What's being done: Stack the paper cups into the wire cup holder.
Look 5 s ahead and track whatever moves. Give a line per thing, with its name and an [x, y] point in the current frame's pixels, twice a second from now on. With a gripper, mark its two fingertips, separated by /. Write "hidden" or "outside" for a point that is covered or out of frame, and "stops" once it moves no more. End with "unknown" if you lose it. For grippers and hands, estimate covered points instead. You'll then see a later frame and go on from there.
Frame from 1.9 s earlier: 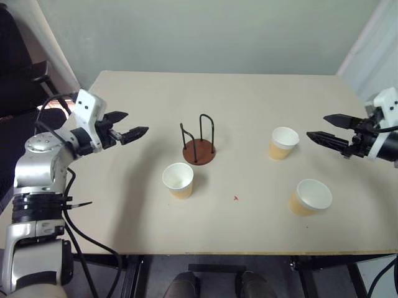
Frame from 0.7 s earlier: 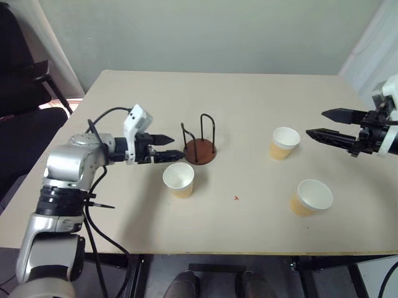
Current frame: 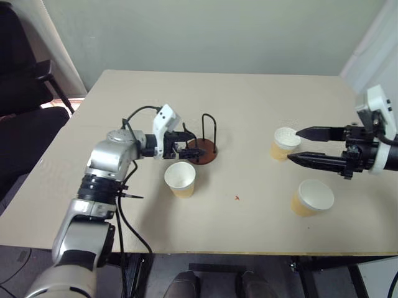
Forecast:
wire cup holder with wooden base: [199, 143] [199, 143] [201, 142] [223, 159] [246, 176] [250, 177] [249, 181] stops
left gripper: [195, 136]/[206, 151] [201, 135]/[210, 145] [206, 137]/[208, 140] [223, 159]/[223, 164] [242, 183]/[240, 190] [251, 166]/[251, 185] [244, 165]/[242, 189] [233, 159]/[231, 184] [217, 143]/[217, 168] [205, 130]/[205, 155] [207, 136]/[206, 161]
right gripper: [295, 133]/[287, 156] [287, 144]/[280, 168] [287, 145]/[280, 169] [297, 146]/[291, 173] [309, 147]/[302, 177] [311, 145]/[304, 175] [311, 145]/[304, 174] [306, 142]/[301, 170] [298, 136]/[293, 161] [290, 132]/[285, 154] [284, 134]/[280, 153]

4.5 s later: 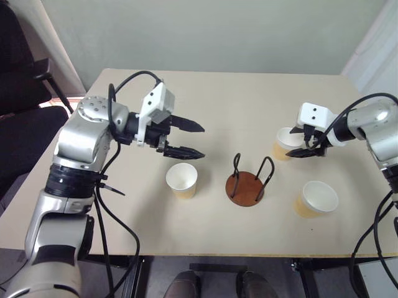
tan and white paper cup: [285, 143] [278, 140] [271, 136] [265, 139] [257, 159] [246, 175] stops
tan and white paper cup: [180, 180] [180, 180] [180, 180] [180, 180] [180, 180] [180, 180] [180, 180] [180, 180] [175, 178] [193, 156] [228, 140]
left gripper: [205, 130]/[205, 155] [207, 137]/[206, 162] [209, 143]/[207, 168] [211, 148]/[208, 174] [210, 147]/[206, 172] [180, 147]/[175, 174] [164, 174]/[149, 201] [172, 180]/[155, 204] [172, 184]/[167, 193] [187, 160]/[190, 171] [219, 139]/[224, 154]
right gripper: [289, 132]/[285, 155] [284, 134]/[280, 153] [279, 137]/[275, 151] [274, 143]/[270, 154] [265, 165]/[266, 174] [245, 134]/[251, 161] [249, 126]/[252, 154] [251, 133]/[255, 161] [255, 137]/[258, 166] [265, 146]/[268, 174] [279, 160]/[283, 190]

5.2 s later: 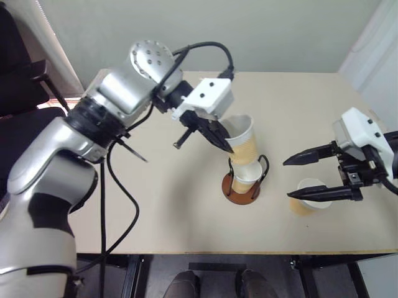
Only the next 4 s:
tan and white paper cup: [239, 140] [243, 151] [247, 163] [251, 172] [251, 172] [251, 172] [250, 172] [248, 172] [247, 172]
tan and white paper cup: [312, 197] [313, 197] [315, 197] [316, 197] [316, 197] [319, 164] [312, 133] [265, 145] [257, 153]
left gripper: [230, 138]/[234, 153] [241, 132]/[239, 153] [253, 127]/[243, 153] [257, 124]/[242, 154] [231, 130]/[222, 157] [217, 138]/[209, 164] [209, 145]/[201, 170] [213, 145]/[204, 170] [215, 142]/[206, 168]
right gripper: [283, 164]/[287, 194] [292, 174]/[294, 203] [302, 184]/[300, 212] [309, 194]/[307, 220] [310, 201]/[310, 225] [321, 170]/[310, 186] [319, 140]/[303, 155] [271, 149]/[264, 165] [262, 158]/[256, 172]

